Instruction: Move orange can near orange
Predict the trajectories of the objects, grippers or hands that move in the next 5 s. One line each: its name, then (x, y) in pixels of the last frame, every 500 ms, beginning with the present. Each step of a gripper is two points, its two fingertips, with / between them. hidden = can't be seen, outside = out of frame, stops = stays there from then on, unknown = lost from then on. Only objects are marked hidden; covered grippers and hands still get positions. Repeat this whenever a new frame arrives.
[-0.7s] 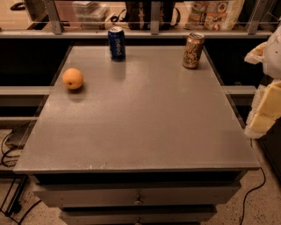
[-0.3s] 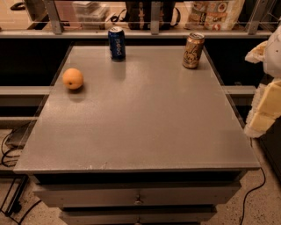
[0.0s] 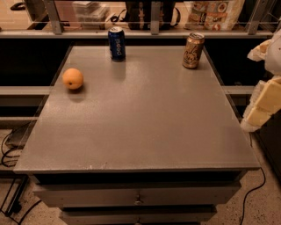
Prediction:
orange soda can: (193, 51) (193, 51) (193, 51) (193, 51) (193, 51) (193, 51) (193, 51) (193, 51) (191, 51) (189, 50) (187, 48)
robot gripper: (247, 129)/(245, 120) (235, 112)/(236, 102) (227, 99)/(230, 89) (218, 89)/(223, 79) (207, 80)/(214, 69) (196, 70)/(204, 59) (188, 64)/(197, 53) (182, 59)/(192, 47) (179, 54)/(187, 42) (178, 49)/(185, 38) (177, 47)/(183, 36)

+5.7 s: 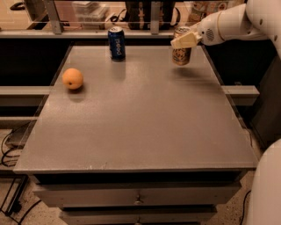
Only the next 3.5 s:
orange soda can: (182, 46) (165, 53) (151, 58) (137, 61) (121, 62) (110, 64) (98, 67) (96, 68)
robot gripper: (172, 45)/(178, 34) (155, 53)/(161, 40) (141, 58)/(146, 45) (127, 61)/(132, 48) (112, 64)/(116, 49) (101, 67)/(104, 51) (90, 70)/(91, 54) (87, 71)/(89, 55)

